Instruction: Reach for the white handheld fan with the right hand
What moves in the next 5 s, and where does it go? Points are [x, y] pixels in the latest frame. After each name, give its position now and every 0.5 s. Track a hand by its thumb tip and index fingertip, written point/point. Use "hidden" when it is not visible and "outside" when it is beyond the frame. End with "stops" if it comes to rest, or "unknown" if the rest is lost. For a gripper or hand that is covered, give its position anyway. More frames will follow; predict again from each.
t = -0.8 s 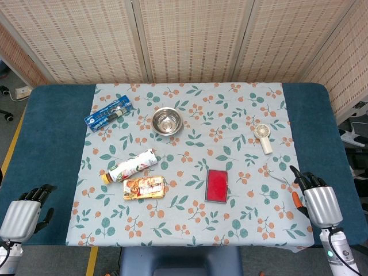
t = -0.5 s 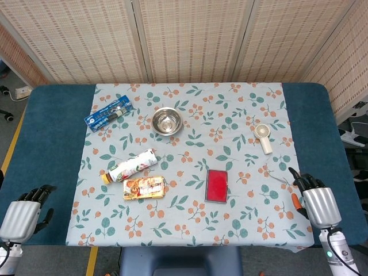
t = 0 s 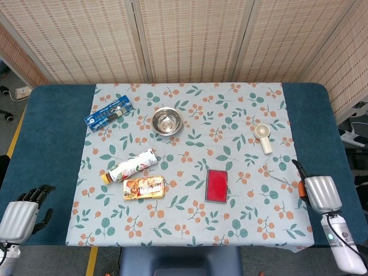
right robot hand: [301, 183]/[293, 160] [287, 164]/[282, 144] [281, 163]/[276, 143] [277, 160]/[272, 141] [276, 156]/[272, 138] [276, 155]/[271, 137] [274, 156]/[269, 138] stops

